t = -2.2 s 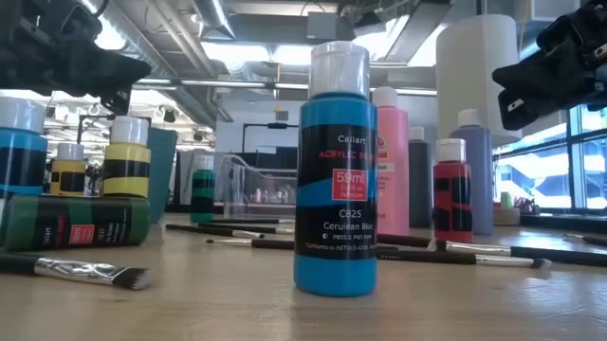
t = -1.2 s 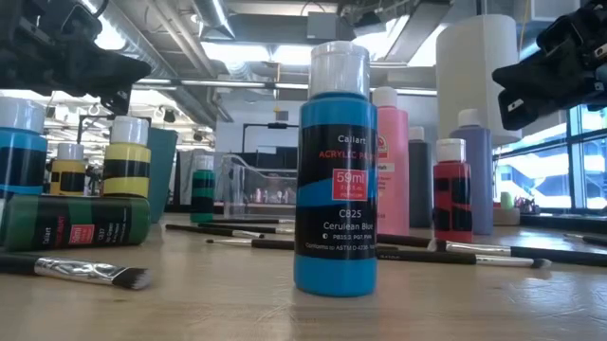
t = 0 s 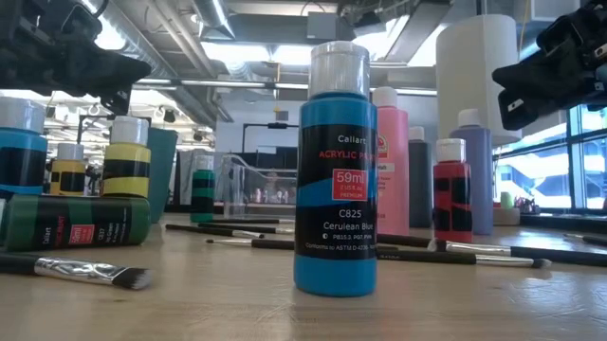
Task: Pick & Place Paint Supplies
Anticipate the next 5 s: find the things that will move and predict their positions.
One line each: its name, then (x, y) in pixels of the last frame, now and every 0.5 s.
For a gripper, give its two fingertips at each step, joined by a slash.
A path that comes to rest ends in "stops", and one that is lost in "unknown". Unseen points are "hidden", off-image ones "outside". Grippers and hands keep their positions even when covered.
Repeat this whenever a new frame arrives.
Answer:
robot's left gripper: (148, 70)/(148, 70) (148, 70)/(148, 70) (148, 70)/(148, 70) (148, 70)/(148, 70) (148, 70)/(148, 70) (148, 70)/(148, 70) (148, 70)/(148, 70) (148, 70)/(148, 69) (148, 68)/(147, 68) (160, 78)/(160, 77) (161, 45)/(161, 44)
robot's right gripper: (498, 63)/(497, 64) (498, 63)/(497, 64) (497, 52)/(496, 52) (498, 45)/(497, 46) (492, 46)/(492, 47) (485, 53)/(483, 56) (489, 48)/(477, 63) (498, 3)/(481, 26) (490, 12)/(472, 32) (458, 59)/(459, 78) (467, 84)/(465, 101)

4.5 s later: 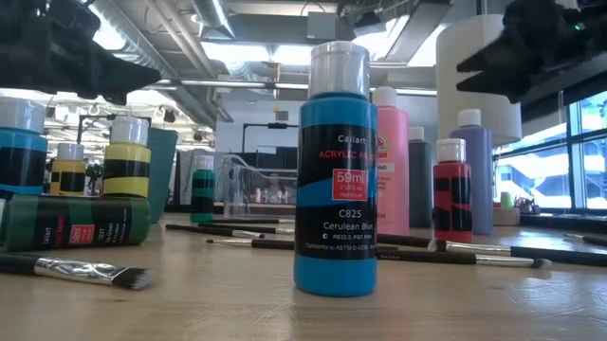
purple paint bottle: (471, 172) (471, 172) (471, 172) (471, 172) (471, 172) (468, 164) (463, 143) (458, 122) (412, 45) (359, 64) hidden
robot's left gripper: (160, 78)/(160, 77) (161, 45)/(161, 44) (168, 37)/(169, 34) (163, 19)/(166, 16) (164, 23)/(167, 20) (165, 32)/(169, 29) (166, 35)/(170, 32) (169, 45)/(172, 41) stops
robot's right gripper: (458, 59)/(459, 78) (467, 84)/(465, 101) (468, 94)/(465, 109) (469, 111)/(466, 122) (464, 115)/(463, 125) (464, 117)/(463, 125) (462, 120)/(461, 124) (452, 60)/(449, 68) outside (348, 13)/(352, 18) (325, 67)/(331, 71)

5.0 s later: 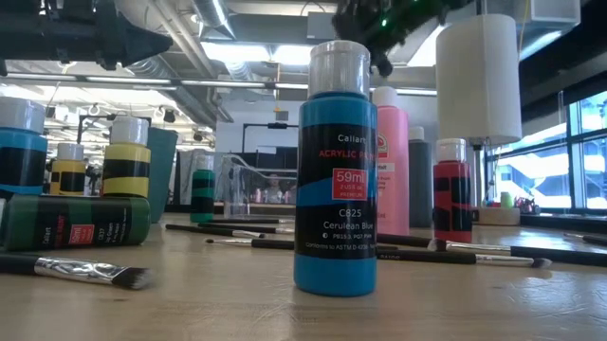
robot's left gripper: (169, 47)/(173, 43) (171, 56)/(174, 52) (172, 60)/(175, 57) (172, 61)/(175, 58) (172, 62)/(175, 59) (172, 63)/(175, 60) (172, 64)/(175, 61) (172, 67)/(175, 64) (172, 67)/(175, 65) (173, 74)/(175, 72) (175, 58)/(174, 55)
robot's right gripper: (325, 71)/(331, 75) (325, 108)/(332, 110) (325, 126)/(332, 128) (323, 131)/(330, 133) (316, 127)/(323, 130) (305, 134)/(313, 136) (299, 141)/(306, 143) (296, 142)/(306, 145) (292, 140)/(307, 143) (294, 124)/(312, 122) (329, 67)/(348, 59)

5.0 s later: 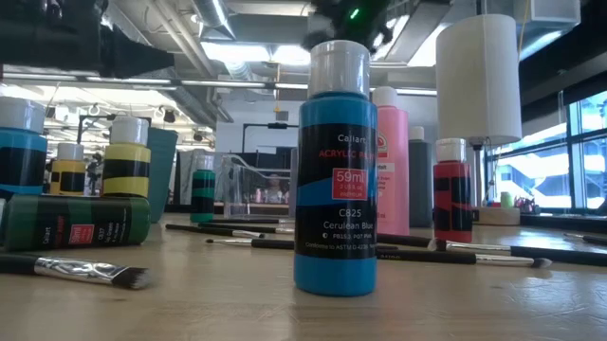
robot's left gripper: (175, 60)/(174, 58) (203, 69)/(200, 68) (246, 106)/(241, 108) (257, 119)/(242, 120) (276, 130)/(263, 130) (275, 135)/(265, 132) (296, 182)/(289, 181) (306, 183)/(305, 182) (302, 196)/(301, 196) (309, 202)/(307, 202) (305, 210)/(302, 212)
robot's right gripper: (325, 73)/(344, 65) (370, 24)/(390, 22) (390, 14)/(408, 12) outside outside outside outside outside outside outside outside

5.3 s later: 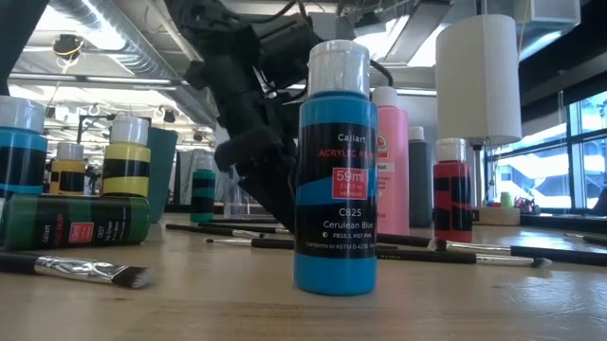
black-handled paintbrush: (252, 228) (252, 228) (253, 228) (254, 228) (255, 227) (255, 227) (243, 226) (259, 173) hidden hidden hidden
robot's left gripper: (303, 230)/(300, 234) (308, 233)/(305, 235) (310, 234)/(308, 236) (309, 241)/(307, 243) (304, 244)/(304, 244) (303, 244)/(303, 244) (302, 232)/(302, 232) (322, 203)/(322, 203) (339, 111)/(339, 111) outside outside

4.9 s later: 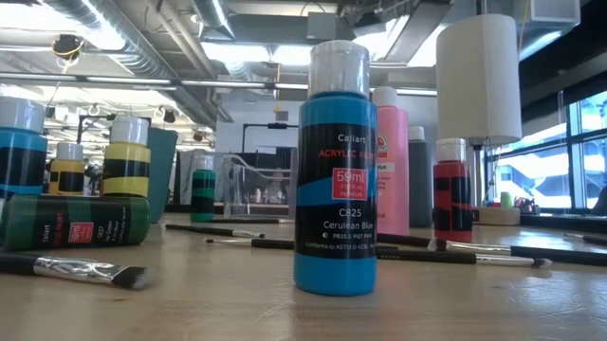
black-handled paintbrush: hidden hidden (153, 56) (153, 66) (154, 83) (153, 94) (153, 101) hidden hidden hidden hidden
robot's left gripper: outside outside (159, 13)/(159, 13) (163, 18)/(163, 18) (169, 41)/(169, 41) (172, 56)/(172, 56) (173, 71)/(173, 71) (173, 76)/(173, 74) (172, 76)/(173, 71) (171, 61)/(172, 48) outside

